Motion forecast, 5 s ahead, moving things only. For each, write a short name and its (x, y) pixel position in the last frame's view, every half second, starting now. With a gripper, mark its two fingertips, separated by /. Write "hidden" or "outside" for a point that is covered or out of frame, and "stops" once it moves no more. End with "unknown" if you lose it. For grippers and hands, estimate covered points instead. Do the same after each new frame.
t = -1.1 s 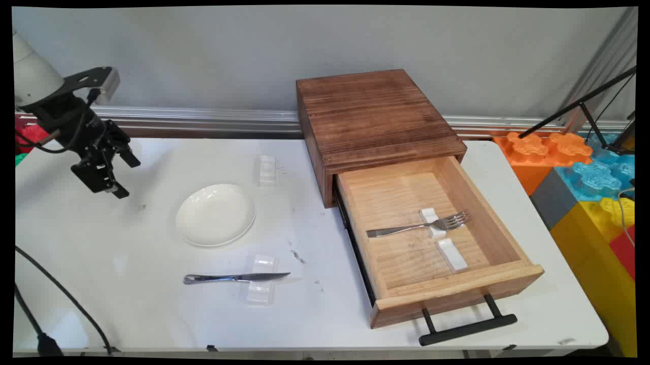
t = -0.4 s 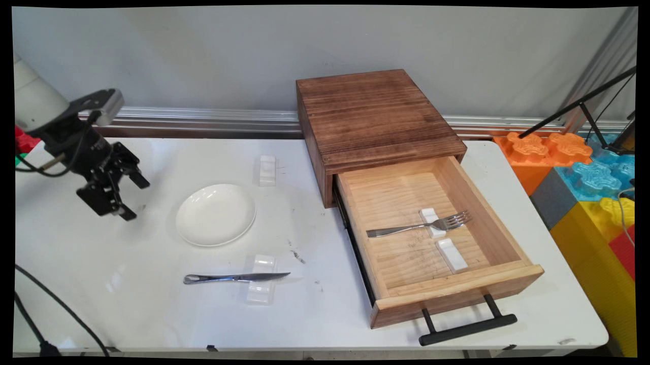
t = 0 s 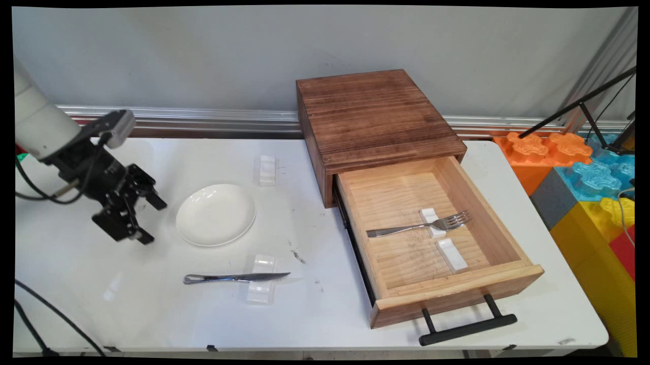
silver table knife: (236, 277) (236, 277) (236, 277) (236, 277) (236, 277) (236, 276) (237, 275) (236, 269) (238, 249) (254, 229) (303, 222)
black robot gripper: (149, 240)/(164, 207) (168, 271)/(184, 233) (193, 284)/(207, 246) (209, 290)/(222, 252) (221, 293)/(233, 257) (226, 287)/(235, 263) (231, 281)/(236, 269) (233, 273)/(237, 266) (234, 254)/(238, 247) (251, 235)/(255, 228) (299, 229)/(301, 221)

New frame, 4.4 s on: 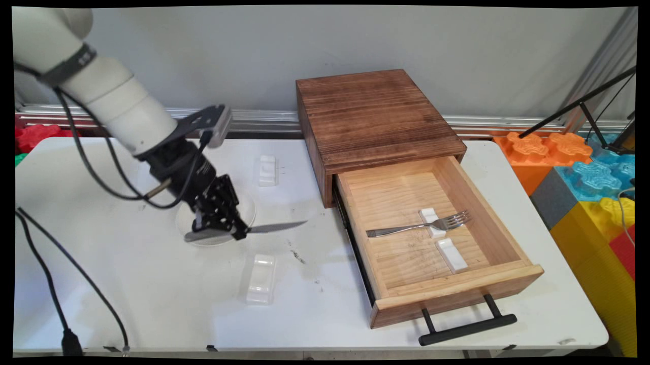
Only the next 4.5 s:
silver table knife: (245, 230) (293, 223) (341, 216) (386, 212) (415, 219) (440, 228) (444, 241) (440, 249) (435, 257) (432, 263)
black robot gripper: (242, 236)/(246, 229) (289, 230)/(291, 223) (337, 224)/(337, 216) (381, 220)/(380, 212) (413, 227)/(411, 219) (439, 235)/(436, 227) (443, 248)/(440, 240) (442, 256)/(439, 247) (441, 264)/(437, 255) (440, 269)/(437, 260)

